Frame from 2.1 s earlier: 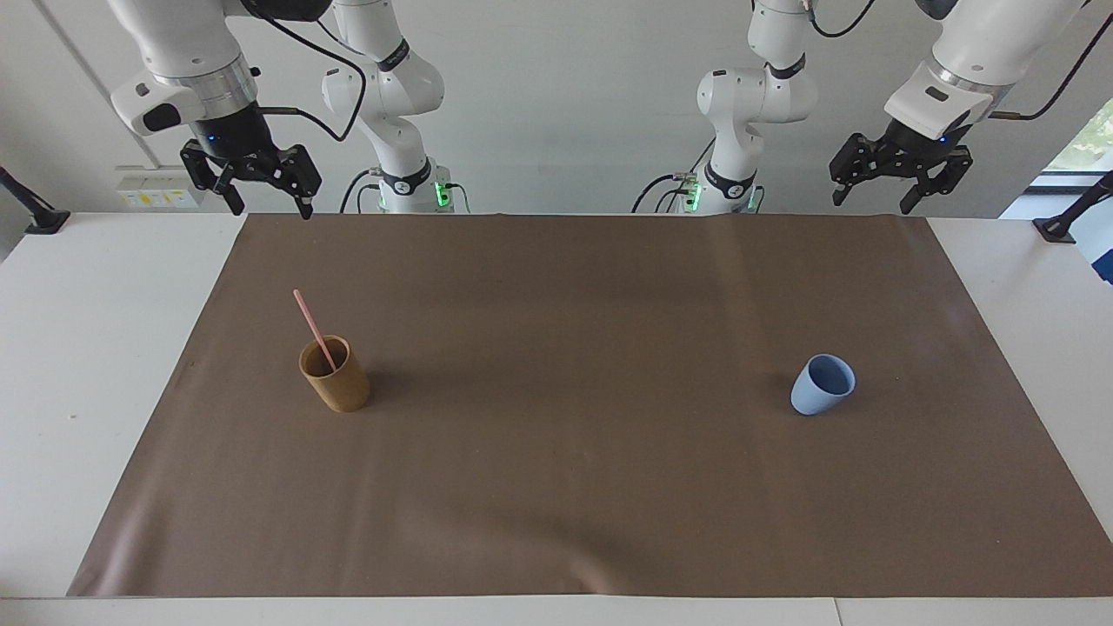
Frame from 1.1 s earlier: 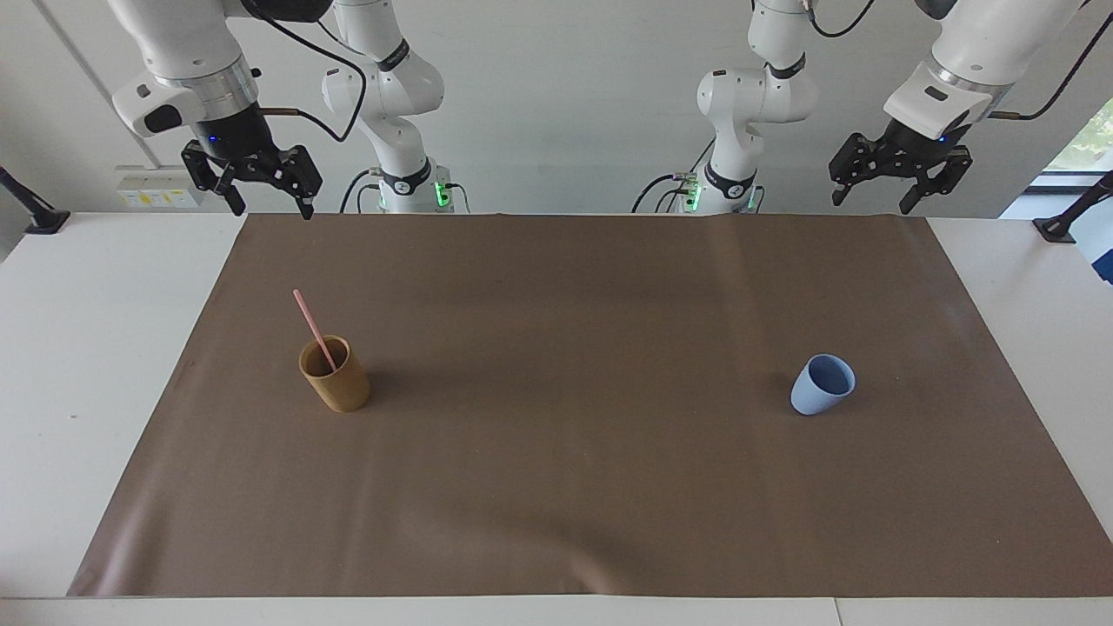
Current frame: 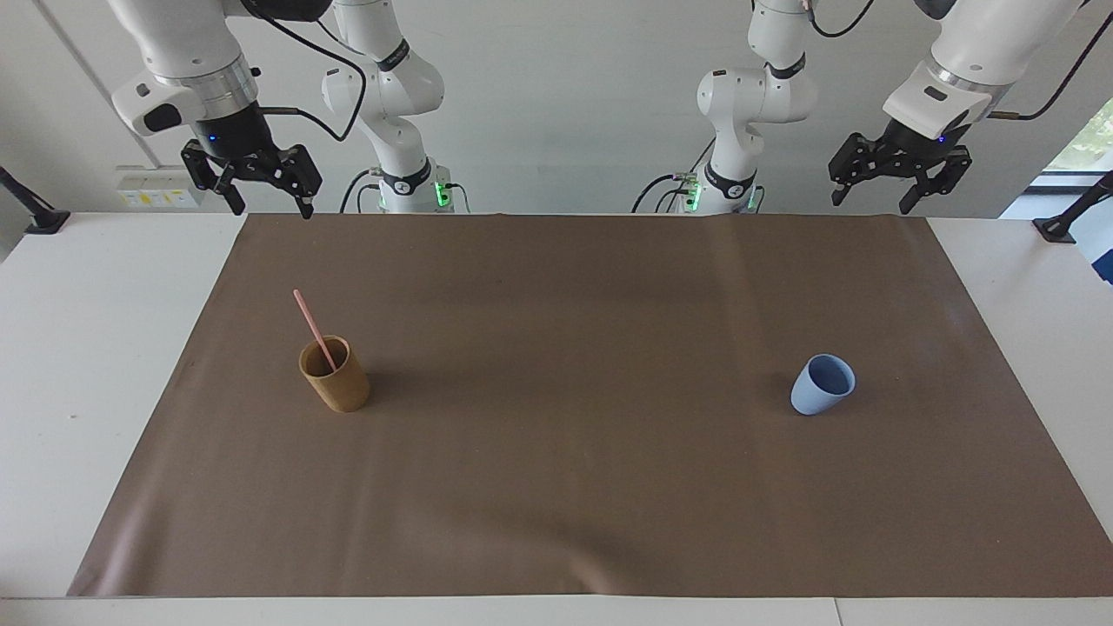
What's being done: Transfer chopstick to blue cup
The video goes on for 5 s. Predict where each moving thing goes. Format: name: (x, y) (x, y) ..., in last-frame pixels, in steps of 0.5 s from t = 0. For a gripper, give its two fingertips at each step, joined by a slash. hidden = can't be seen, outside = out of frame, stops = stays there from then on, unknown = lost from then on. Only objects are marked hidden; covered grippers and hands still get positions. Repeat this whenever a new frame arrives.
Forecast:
blue cup: (823, 384) (823, 384) (823, 384) (823, 384) (823, 384) (823, 384) (823, 384) (823, 384) (761, 378) (684, 361) (611, 340)
robot's left gripper: (839, 201)/(902, 208) (839, 201)/(902, 208) (839, 203)/(903, 211) (842, 262)/(906, 268) (838, 327)/(896, 331) (832, 365)/(885, 368) (825, 386)/(866, 387) (837, 390)/(839, 390) (789, 386)/(792, 386) (670, 361)/(672, 361) (599, 331)/(602, 331)

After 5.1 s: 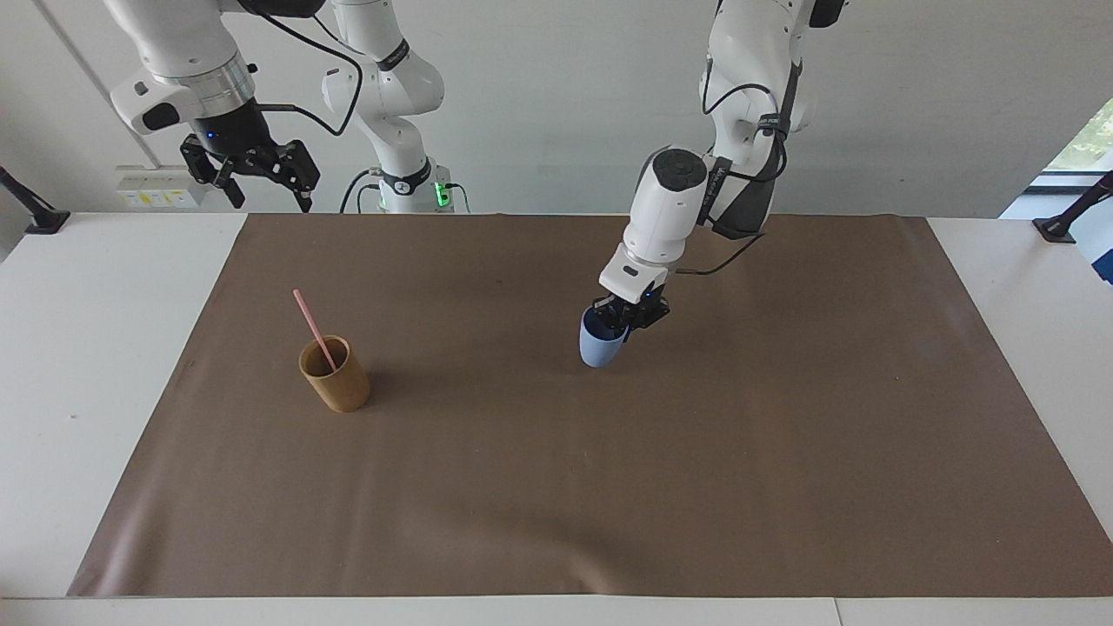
blue cup: (602, 337) (562, 320) stops
robot's left gripper: (593, 328)/(596, 328) (574, 326)/(576, 325) (563, 323)/(592, 322) (639, 294)/(690, 297) (762, 278)/(819, 287) (836, 219)/(901, 226) (836, 204)/(900, 210) (838, 201)/(903, 207) (838, 201)/(903, 207) (850, 201)/(914, 207) (868, 202)/(933, 208)
robot's right gripper: (243, 205)/(306, 209) (243, 205)/(306, 209) (243, 205)/(306, 209) (243, 205)/(306, 209) (246, 202)/(309, 206) (260, 213)/(326, 204) (275, 270)/(332, 247) (282, 322)/(332, 294) (278, 323)/(321, 295) (296, 311)/(308, 303) (300, 305)/(303, 303)

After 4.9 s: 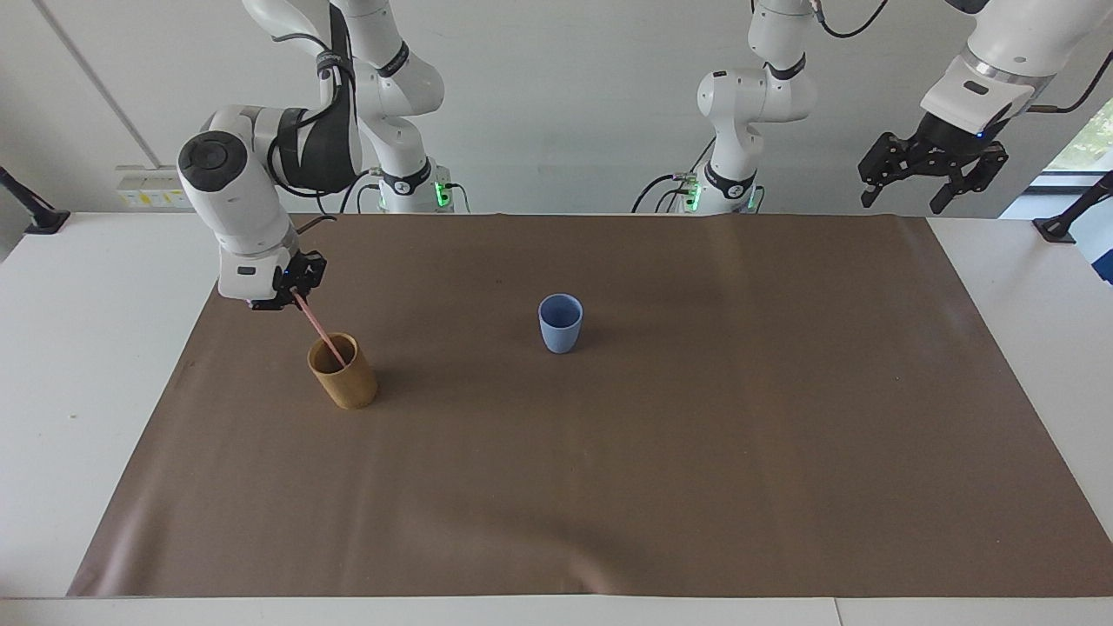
pink chopstick: (329, 343) (323, 329) (298, 278) (304, 243) (418, 228) (507, 228) (548, 238) (554, 252) (561, 291) (579, 320) (579, 320)
robot's right gripper: (300, 306)/(303, 305) (294, 295)/(296, 293) (262, 225)/(265, 223) (279, 194)/(282, 192) (385, 184)/(388, 183) (488, 172)/(491, 171) (543, 196)/(545, 196) (540, 212)/(542, 211) (540, 221)/(559, 216) (521, 223)/(570, 211) (444, 228)/(502, 224)

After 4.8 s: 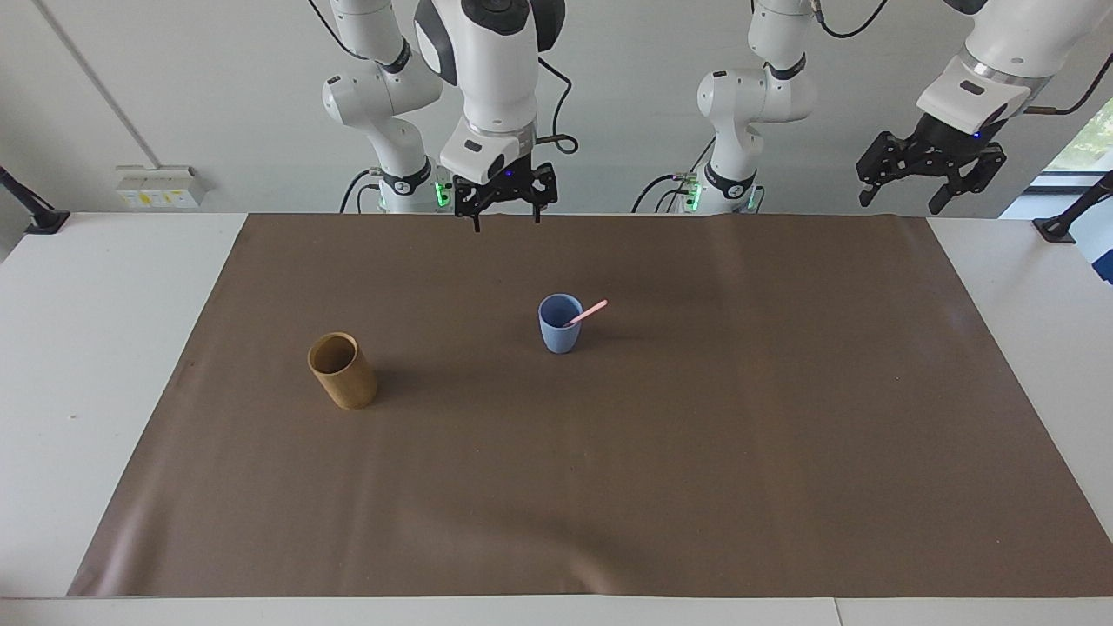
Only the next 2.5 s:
robot's right gripper: (485, 228)/(539, 219) (395, 221)/(458, 220) (323, 175)/(389, 179) (244, 154)/(310, 159) (255, 194)/(321, 197) (248, 194)/(314, 197)

